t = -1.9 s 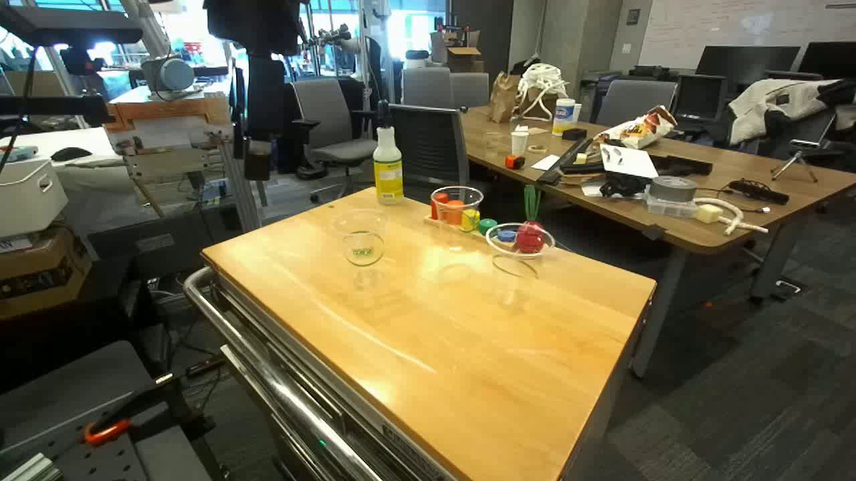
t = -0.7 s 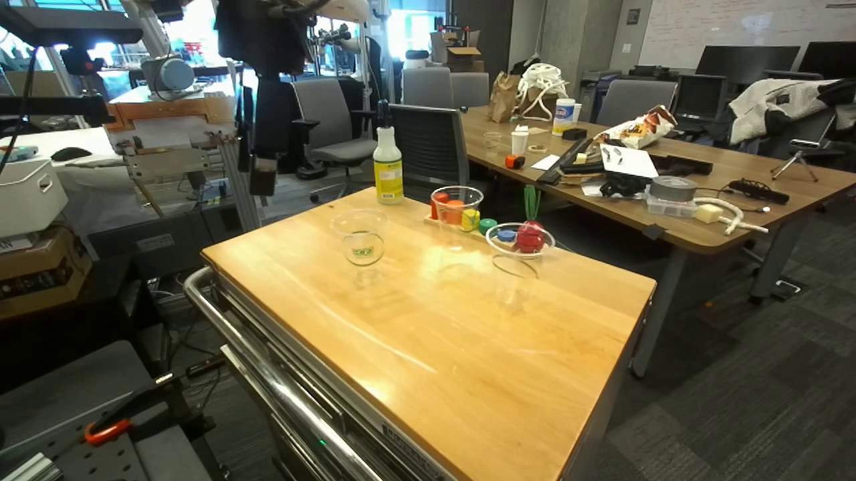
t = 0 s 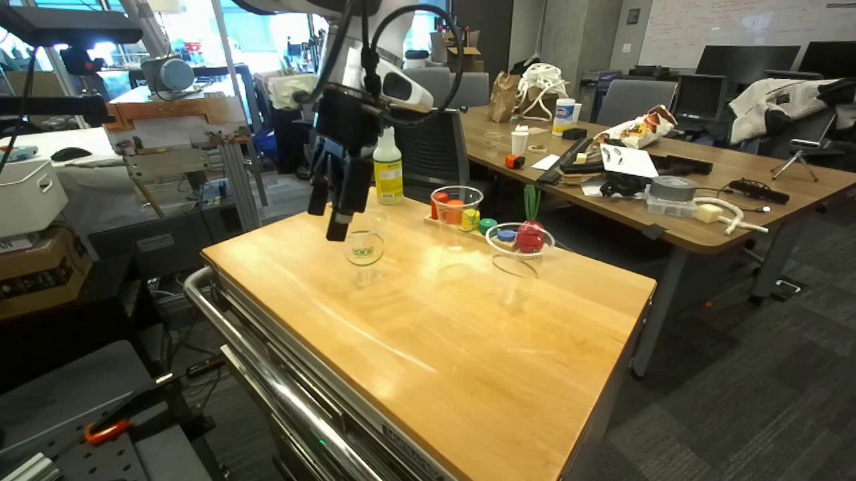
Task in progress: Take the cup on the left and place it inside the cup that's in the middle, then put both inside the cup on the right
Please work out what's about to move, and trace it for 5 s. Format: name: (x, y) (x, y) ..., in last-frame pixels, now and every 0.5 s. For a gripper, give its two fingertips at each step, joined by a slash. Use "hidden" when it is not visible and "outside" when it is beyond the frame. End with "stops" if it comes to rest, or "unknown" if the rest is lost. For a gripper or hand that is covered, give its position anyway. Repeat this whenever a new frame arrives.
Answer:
clear plastic cup with green logo: (361, 239) (361, 239) (362, 239) (357, 228) (358, 187) (399, 124) (445, 126) (457, 162) (455, 187) (453, 215) (453, 215)
gripper: (335, 240)/(316, 217) (372, 236)/(351, 214) (366, 266)/(354, 252) (358, 240)/(358, 239) (347, 197)/(347, 196) (398, 107)/(398, 106) (446, 126)/(445, 125) (454, 166)/(454, 165) (451, 191)/(450, 189) (456, 197)/(449, 178) (473, 205)/(457, 178)

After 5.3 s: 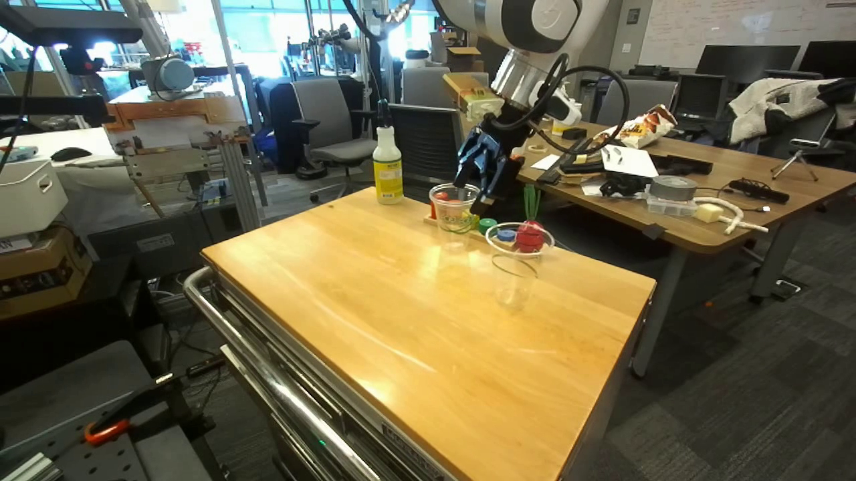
clear plastic cup with green logo: (453, 215) (455, 215) (458, 209) (462, 203) (465, 196) (508, 135) (506, 140) (475, 167) (494, 176) (510, 189) (520, 217)
clear plastic cup: (455, 218) (455, 218) (458, 212) (462, 206) (465, 200) (508, 141) (506, 146) (475, 173) (494, 182) (510, 194) (520, 222)
gripper: (475, 216)/(458, 191) (475, 220)/(459, 196) (467, 220)/(459, 208) (457, 215)/(455, 212) (468, 190)/(467, 188) (513, 127)/(513, 124) (497, 143)/(497, 139) (463, 175)/(463, 171) (486, 176)/(487, 172) (497, 193)/(498, 189) (519, 206)/(519, 202)

